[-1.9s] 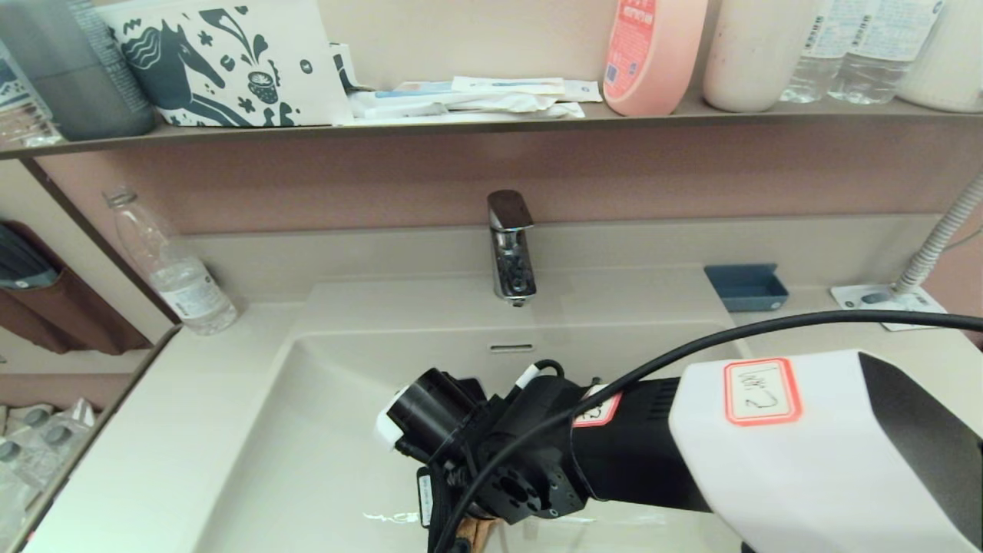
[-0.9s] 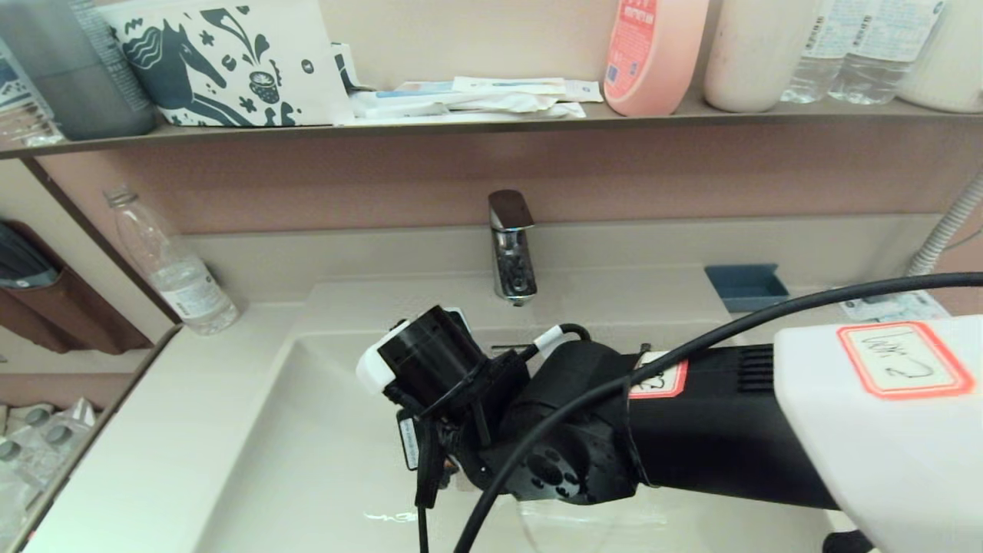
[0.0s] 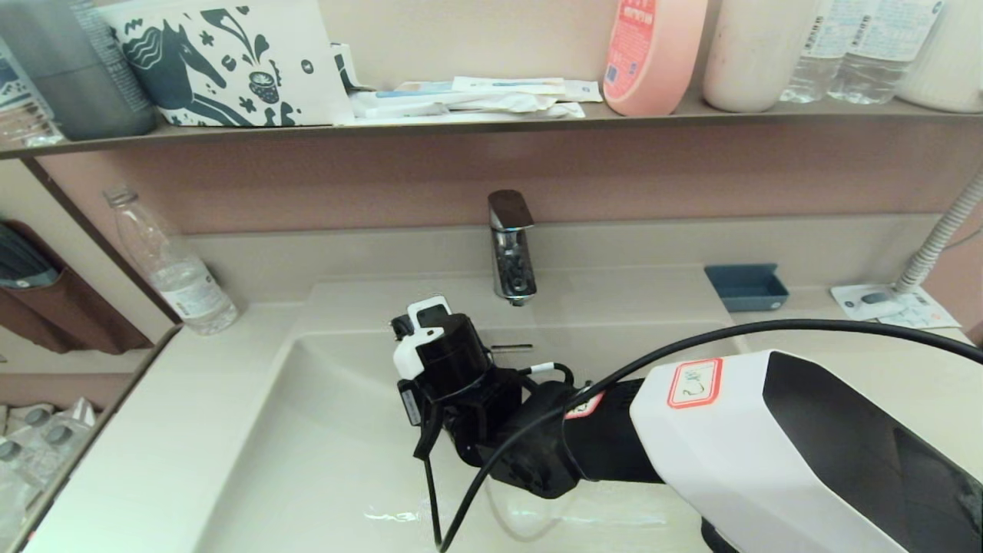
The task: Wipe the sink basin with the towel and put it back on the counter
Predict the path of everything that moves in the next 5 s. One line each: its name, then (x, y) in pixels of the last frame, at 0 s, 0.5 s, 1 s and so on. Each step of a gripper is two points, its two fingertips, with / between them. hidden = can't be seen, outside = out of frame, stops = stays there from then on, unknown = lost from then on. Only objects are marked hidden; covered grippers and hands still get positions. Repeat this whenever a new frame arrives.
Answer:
orange and dark gray towel: hidden hidden (547, 422) (603, 405) (644, 392) (645, 384) (586, 384) (590, 390) (642, 378) (682, 369) (709, 333)
robot's right gripper: (424, 358)/(430, 356) (473, 363)/(478, 361) (535, 369)/(540, 367) (595, 355)/(600, 354) (662, 336)/(667, 336) (635, 340)/(640, 339) (549, 350)/(555, 348) (571, 339)/(576, 337) (640, 320)/(645, 320) (700, 314)/(706, 313) (721, 276)/(727, 276)

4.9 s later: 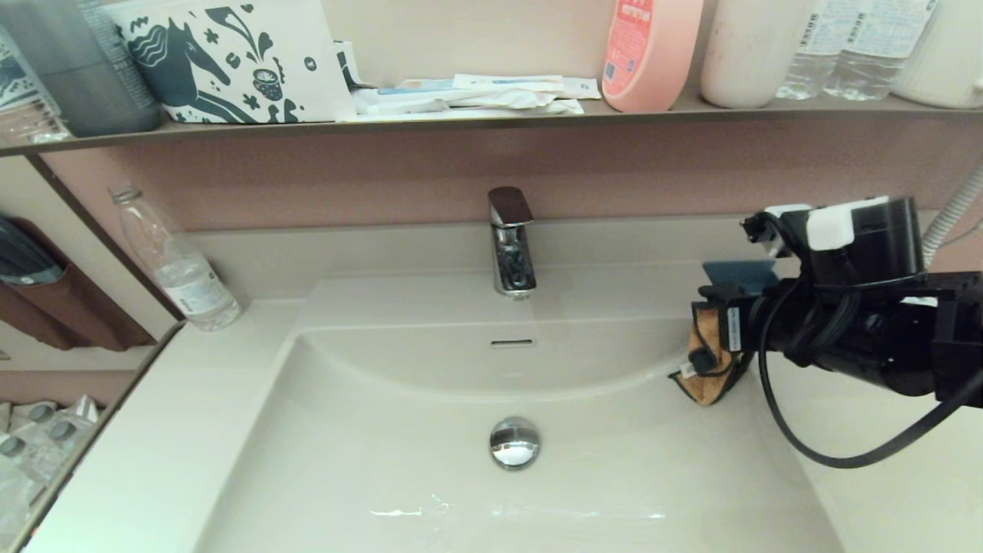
orange and dark gray towel: (711, 352) (699, 286) (614, 283) (590, 303) (612, 293) (642, 285) (657, 290) (609, 296) (568, 303) (629, 297) (694, 298)
robot's right gripper: (717, 300)/(724, 299) (696, 237)/(702, 237) (604, 239)/(610, 240) (573, 295)/(578, 295) (579, 310)/(584, 310) (637, 299)/(642, 299) (669, 304)/(674, 304) (574, 315)/(579, 314) (547, 317)/(552, 316) (635, 297)/(640, 297) (684, 294)/(689, 295)

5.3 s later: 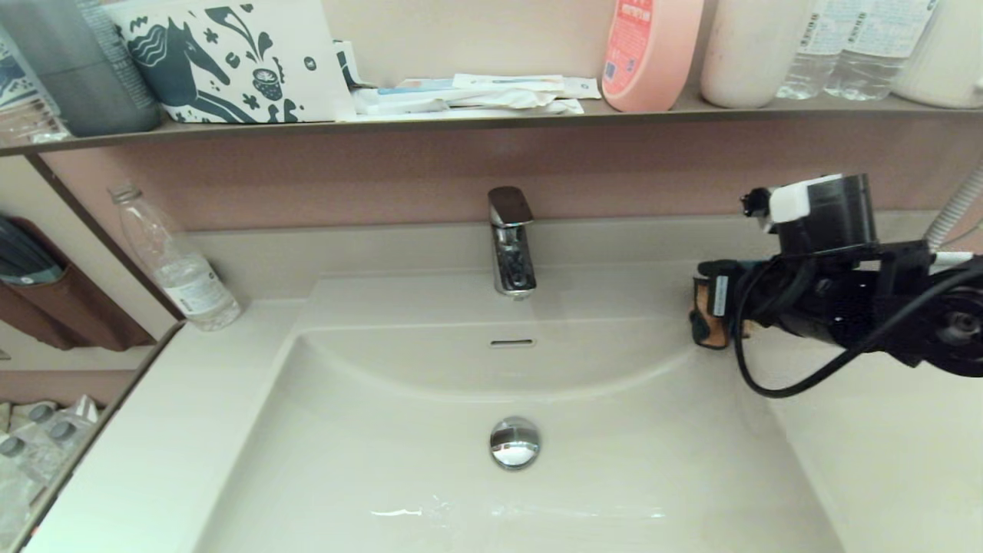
orange and dark gray towel: (719, 307) (857, 301) (971, 341) (958, 415) (945, 490) (907, 502) (853, 473) (820, 425) (794, 371) (784, 359) (841, 405)
robot's right gripper: (716, 283)/(722, 283) (852, 258)/(861, 258) outside outside (955, 503)/(964, 505) (874, 498)/(882, 500) (824, 475)/(831, 476) (786, 418)/(792, 420) (772, 368)/(777, 369) (754, 361)/(760, 362) (854, 423)/(862, 424)

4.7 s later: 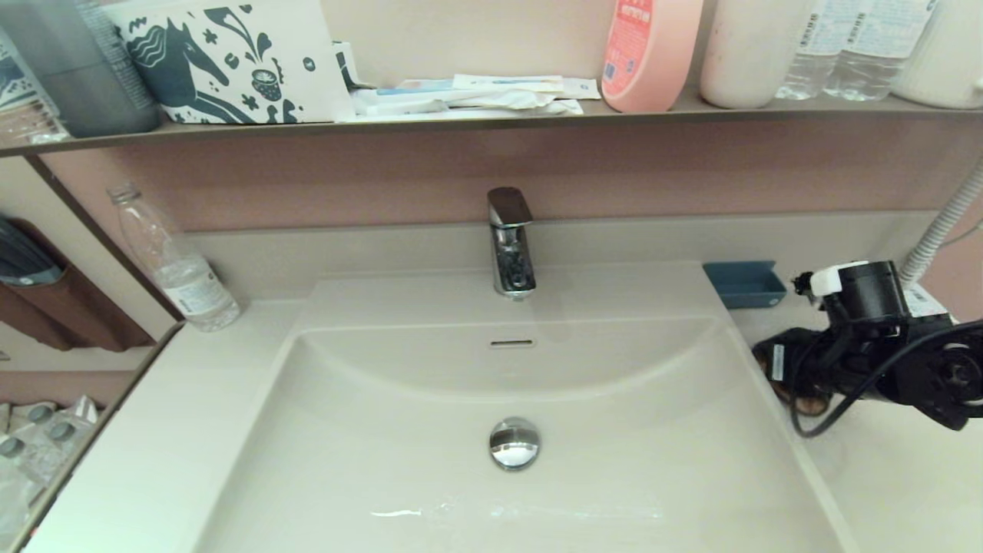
orange and dark gray towel: (793, 370) (866, 423) (928, 462) (922, 416) (862, 354) (796, 343) (815, 379) (893, 401) (928, 390) (898, 357) (835, 351)
small white and blue sachet: hidden hidden (865, 298) (865, 298) (861, 297) hidden (843, 300) (845, 301) (845, 301) (832, 299) (802, 302)
robot's right gripper: (770, 375)/(776, 376) (906, 463)/(914, 464) (972, 502)/(981, 503) (945, 440)/(953, 442) (859, 350)/(865, 351) (758, 338)/(763, 339) (801, 398)/(807, 399) (940, 421)/(948, 422) (978, 410)/outside (910, 356)/(916, 357) (823, 343)/(829, 344)

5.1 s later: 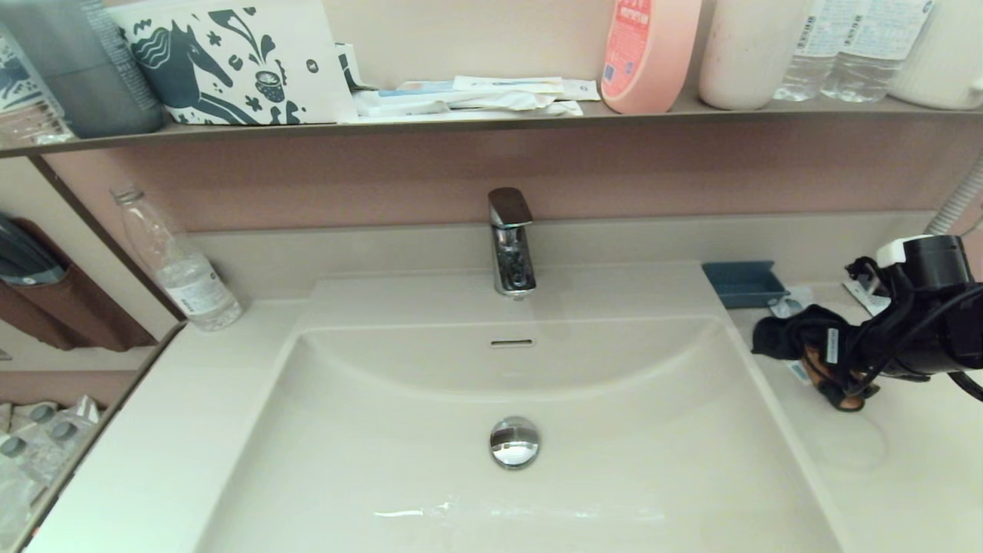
orange and dark gray towel: (816, 353) (836, 391) (929, 359) (975, 389) (967, 396) (921, 348) (832, 335) (819, 369) (837, 424) (904, 493) (937, 511)
robot's right gripper: (815, 355)/(821, 356) (857, 400)/(864, 401) (959, 338)/(968, 340) outside outside (956, 315)/(964, 318) (816, 306)/(822, 308) (766, 354)/(772, 355) (827, 426)/(835, 428) (932, 530)/(942, 532) outside

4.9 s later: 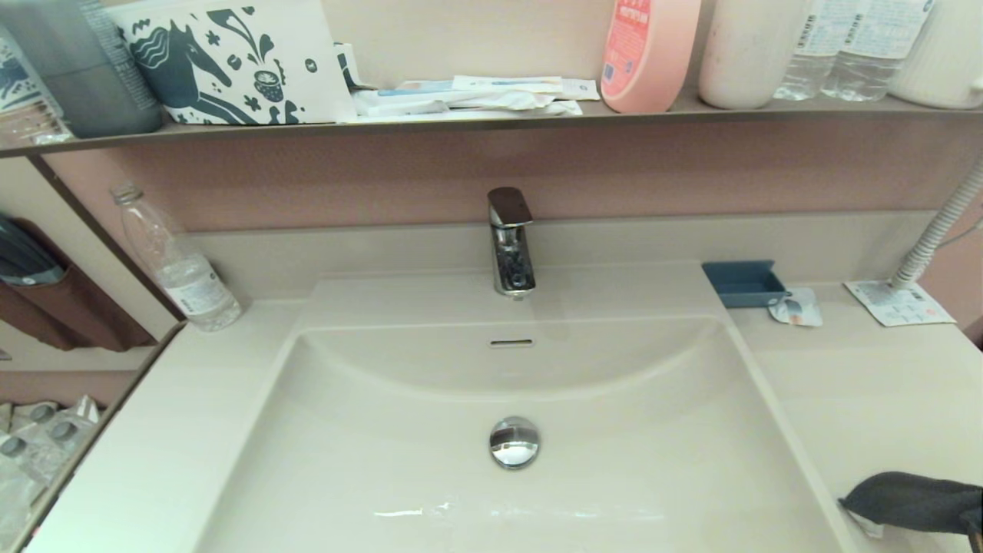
orange and dark gray towel: (934, 515) (960, 484) (974, 450) (978, 420) hidden (980, 482) stops
robot's right gripper: outside outside/(927, 405) outside outside outside outside outside outside outside outside outside

